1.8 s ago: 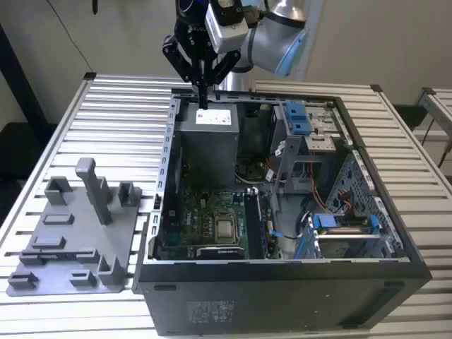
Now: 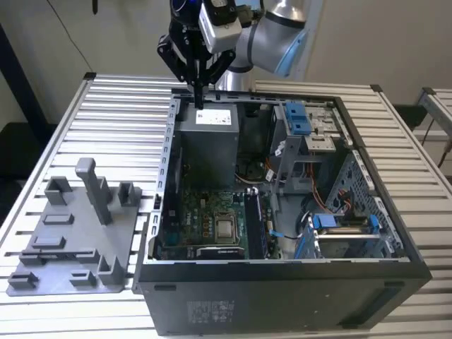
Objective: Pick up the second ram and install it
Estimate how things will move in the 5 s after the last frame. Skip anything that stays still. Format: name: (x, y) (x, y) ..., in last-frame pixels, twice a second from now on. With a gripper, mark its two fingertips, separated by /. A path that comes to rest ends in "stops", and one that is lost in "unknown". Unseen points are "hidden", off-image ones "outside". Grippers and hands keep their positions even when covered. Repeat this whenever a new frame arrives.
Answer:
black two-finger gripper: (197, 109)/(201, 109) (190, 109)/(195, 109) (183, 109)/(187, 109) (175, 109)/(179, 109) (170, 109)/(175, 109) (166, 109)/(170, 109) (161, 109)/(165, 109) (154, 110)/(159, 110) (147, 110)/(152, 110) (139, 110)/(144, 110) (131, 110)/(135, 110)

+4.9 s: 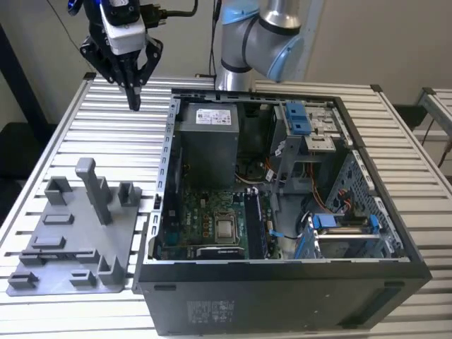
black two-finger gripper: (133, 110)/(137, 110) (123, 111)/(127, 111) (112, 111)/(117, 111) (102, 112)/(107, 112) (93, 112)/(97, 112) (83, 112)/(87, 112) (73, 113)/(78, 112) (63, 114)/(67, 113) (54, 114)/(58, 113) (49, 115)/(53, 114) (49, 115)/(53, 114)

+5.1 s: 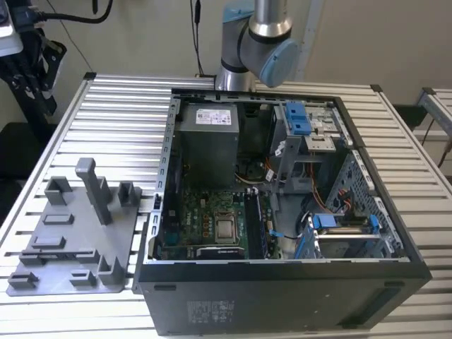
black two-finger gripper: (49, 115)/(53, 114) (43, 123)/(48, 122) (38, 130)/(42, 129) (33, 138)/(37, 137) (24, 148)/(28, 147) (16, 159)/(20, 158) (10, 168)/(15, 167) stops

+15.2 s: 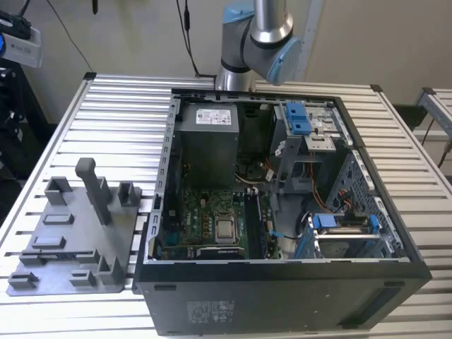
black two-finger gripper: (11, 178)/(23, 162) (13, 180)/(24, 164) (15, 183)/(26, 166) (17, 185)/(28, 169) (21, 190)/(32, 173) (24, 194)/(35, 177) (27, 199)/(38, 181) (29, 203)/(40, 185) (32, 207)/(43, 189) (34, 210)/(45, 193) (37, 213)/(47, 197)

